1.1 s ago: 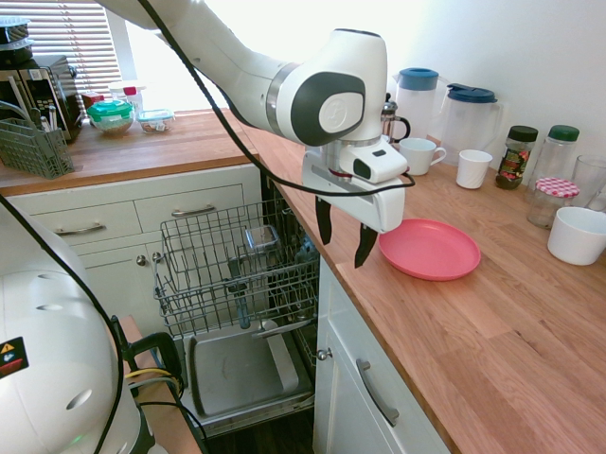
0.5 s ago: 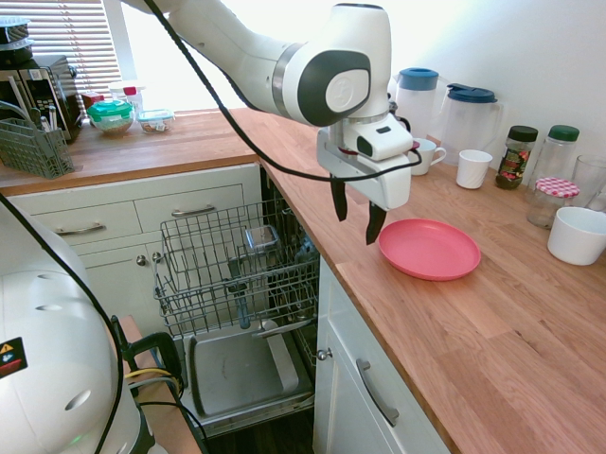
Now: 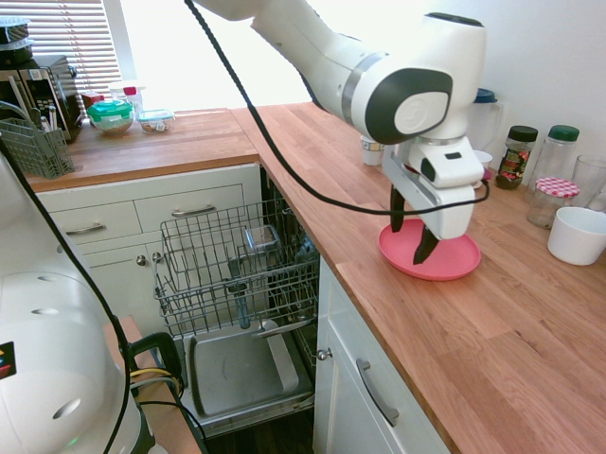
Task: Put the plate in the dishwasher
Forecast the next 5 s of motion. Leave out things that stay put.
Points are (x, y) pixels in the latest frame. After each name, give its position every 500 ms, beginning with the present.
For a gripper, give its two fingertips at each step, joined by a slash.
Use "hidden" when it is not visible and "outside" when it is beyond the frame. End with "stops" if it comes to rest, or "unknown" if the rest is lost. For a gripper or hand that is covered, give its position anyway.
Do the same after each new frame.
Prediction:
pink plate: (429, 249) (429, 249) (429, 249) (429, 249) (428, 248) (424, 243) (422, 240) (414, 217) (389, 175) (334, 156) (289, 155)
gripper: (417, 260)/(396, 230) (447, 278)/(430, 243) (460, 286)/(445, 249) (456, 285)/(441, 247) (452, 283)/(438, 250) (447, 279)/(438, 257) (444, 272)/(440, 264) (448, 227)/(448, 227) (416, 161)/(416, 161) (342, 132)/(342, 132) (314, 121)/(314, 121)

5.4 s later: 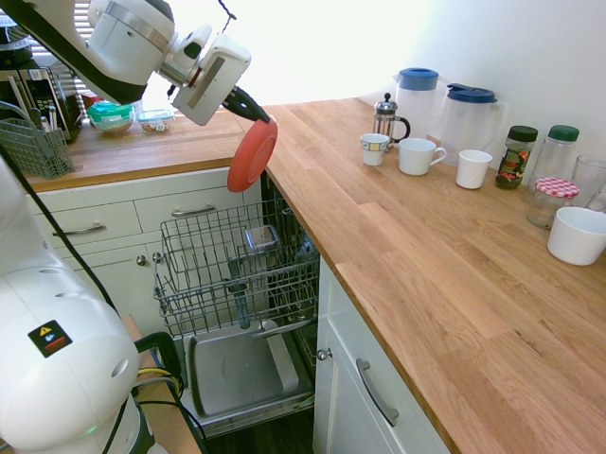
pink plate: (253, 154) (218, 178) (214, 193) (206, 210) (201, 222) (206, 226) (208, 235) (204, 239) (205, 246) (201, 249) (193, 253)
gripper: (263, 121)/(263, 121) (215, 143)/(215, 143) (212, 156)/(212, 156) (202, 179)/(202, 179) (198, 189)/(198, 189) (202, 193)/(202, 193) (204, 203)/(204, 203) (199, 208)/(199, 208) (199, 215)/(199, 215) (198, 211)/(196, 216) (190, 188)/(184, 199)

